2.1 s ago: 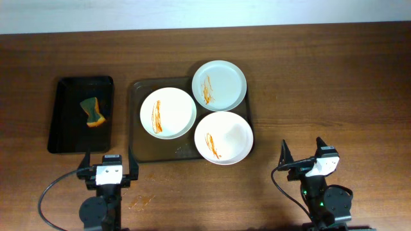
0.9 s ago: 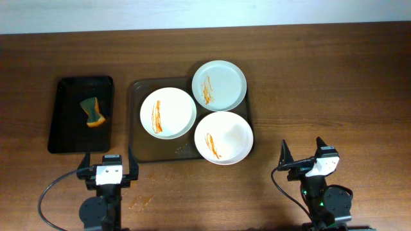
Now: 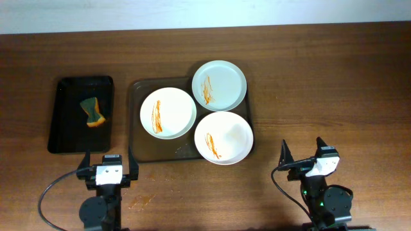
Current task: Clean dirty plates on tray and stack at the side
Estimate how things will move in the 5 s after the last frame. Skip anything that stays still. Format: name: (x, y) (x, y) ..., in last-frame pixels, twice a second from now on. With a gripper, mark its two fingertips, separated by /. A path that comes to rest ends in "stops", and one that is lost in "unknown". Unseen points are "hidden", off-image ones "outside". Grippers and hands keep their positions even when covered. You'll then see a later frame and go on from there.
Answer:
green and orange sponge: (92, 112) (92, 112) (92, 112) (92, 112) (92, 112) (92, 112) (92, 112) (92, 112) (92, 112) (103, 109) (122, 104)
robot's left gripper: (91, 148)/(128, 147) (87, 143)/(126, 142) (70, 124)/(114, 121) (81, 81)/(122, 86) (100, 64)/(135, 69) (119, 82)/(148, 81) (63, 115)/(87, 101) (57, 117)/(88, 98) (66, 121)/(95, 104) (86, 117)/(97, 111) (101, 108)/(101, 108)
robot's right gripper: (284, 141)/(316, 138) (286, 137)/(319, 132) (294, 129)/(331, 123) (290, 104)/(327, 99) (279, 90)/(315, 85) (247, 92)/(276, 89) (198, 100)/(211, 99) (187, 111)/(198, 112) (189, 112)/(190, 112) (188, 112)/(189, 112) (186, 115)/(186, 115)

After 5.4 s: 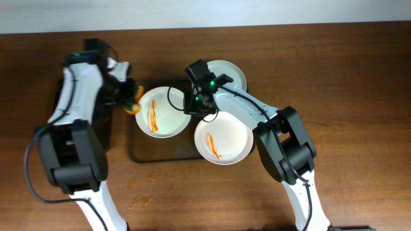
green and orange sponge: (135, 101) (148, 108) (159, 113) (175, 98) (168, 124) (163, 107) (158, 120) (181, 123) (168, 112) (167, 136) (161, 99)
cream white plate: (163, 112) (163, 109) (163, 106) (164, 108) (160, 117) (163, 108) (163, 114) (166, 114) (164, 107) (160, 122) (165, 105)
robot's left gripper: (131, 102)/(131, 102) (161, 125)/(161, 125) (146, 105)/(146, 105) (171, 93)/(171, 93) (156, 129)/(156, 129) (168, 110)/(168, 110) (146, 117)/(146, 117) (186, 126)/(186, 126) (161, 109)/(161, 109) (166, 141)/(166, 141) (165, 97)/(165, 97)

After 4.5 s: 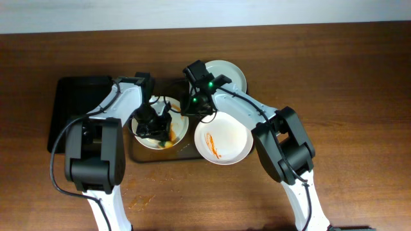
green and orange sponge: (167, 137) (161, 96) (146, 110) (144, 110) (132, 91) (130, 87) (129, 82) (128, 81) (128, 81) (128, 81) (124, 86)
cream white plate: (160, 123) (165, 104) (159, 114) (160, 114) (166, 103) (170, 87) (174, 71) (180, 98) (172, 112) (281, 103) (282, 105)
robot's left gripper: (169, 140)/(169, 140) (161, 95)/(161, 95) (143, 110)/(143, 110) (145, 107)/(145, 107) (132, 87)/(132, 87) (133, 82)/(133, 82) (126, 77)/(126, 77) (127, 76)/(127, 76) (127, 76)/(127, 76) (128, 76)/(128, 76) (125, 85)/(125, 85)
robot's right gripper: (185, 112)/(185, 112) (190, 108)/(191, 108) (184, 109)/(190, 109) (185, 112)/(185, 112) (199, 98)/(199, 98) (209, 82)/(210, 82) (200, 78)/(200, 78) (202, 89)/(202, 89) (199, 105)/(199, 105) (308, 112)/(308, 112) (278, 99)/(296, 104)

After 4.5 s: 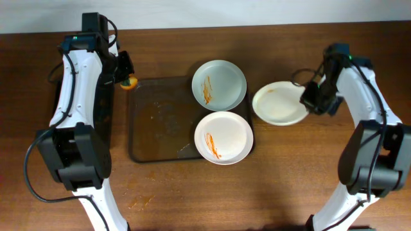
green and orange sponge: (128, 81) (124, 86) (119, 91) hidden hidden hidden hidden hidden hidden hidden hidden
pinkish white plate: (223, 138) (223, 138) (223, 138) (223, 138) (223, 138) (224, 138) (220, 138) (208, 138) (196, 138) (196, 138) (189, 135)
robot's left gripper: (128, 76)/(128, 76) (125, 85)/(125, 85) (117, 84)/(117, 84) (98, 76)/(98, 76) (130, 76)/(130, 76) (143, 73)/(143, 73) (141, 71)/(141, 71) stops
robot's right gripper: (308, 112)/(308, 112) (278, 99)/(296, 104) (257, 134)/(266, 137) (252, 138)/(261, 140) (250, 135)/(259, 137) (250, 139)/(254, 139) (249, 134)/(259, 135) (253, 137)/(253, 137) (215, 128)/(215, 128) (222, 134)/(233, 136) (223, 139)/(223, 139)

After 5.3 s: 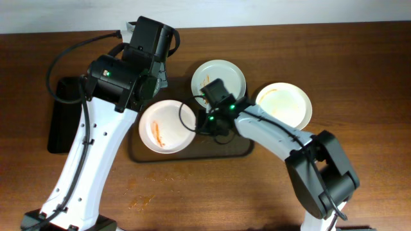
green and orange sponge: hidden (132, 86) (141, 102) (150, 121) (164, 135) (156, 134) (149, 128) (154, 125) (169, 134) (138, 124) (123, 114)
pinkish white plate: (168, 126) (157, 125) (160, 123) (162, 121) (164, 124) (163, 125) (161, 122) (160, 121) (162, 127) (161, 117) (172, 104)
robot's left gripper: (139, 68)/(139, 68) (127, 78)/(127, 78) (139, 86)/(139, 86) (150, 114)/(150, 114) (166, 137)/(166, 137) (144, 118)/(144, 118) (177, 133)/(177, 133) (141, 127)/(141, 127) (179, 128)/(179, 128) (139, 129)/(139, 129) (146, 80)/(146, 80)
robot's right gripper: (199, 129)/(199, 129) (184, 114)/(196, 113) (182, 121)/(184, 121) (188, 121)/(188, 121) (189, 121)/(189, 121) (188, 120)/(188, 120) (189, 121)/(189, 121) (185, 122)/(185, 122) (188, 120)/(188, 120) (185, 123)/(185, 123) (186, 126)/(186, 126)

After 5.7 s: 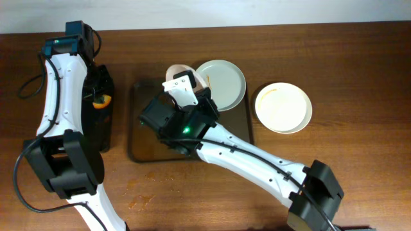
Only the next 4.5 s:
green and orange sponge: (101, 100) (102, 100) (103, 99) (105, 98) (105, 98) (128, 108) (157, 126) (167, 132) (164, 123) (153, 112)
pinkish white plate: (187, 85) (175, 103) (163, 122) (155, 134) (157, 134) (159, 123) (162, 116) (164, 114) (166, 106) (166, 103)
robot's left gripper: (100, 95)/(100, 95) (100, 95)/(100, 95) (100, 95)/(100, 95) (104, 93)/(104, 93) (103, 93)/(103, 93) (111, 94)/(111, 94) (153, 127)/(153, 127) (166, 131)/(166, 131) (163, 135)/(163, 135) (147, 106)/(147, 106)
robot's right gripper: (208, 90)/(208, 90) (192, 104)/(192, 104) (180, 128)/(186, 127) (180, 118)/(187, 117) (176, 115)/(186, 113) (183, 120)/(183, 120) (187, 116)/(187, 116) (188, 115)/(188, 115) (188, 115)/(188, 115) (190, 112)/(191, 112)

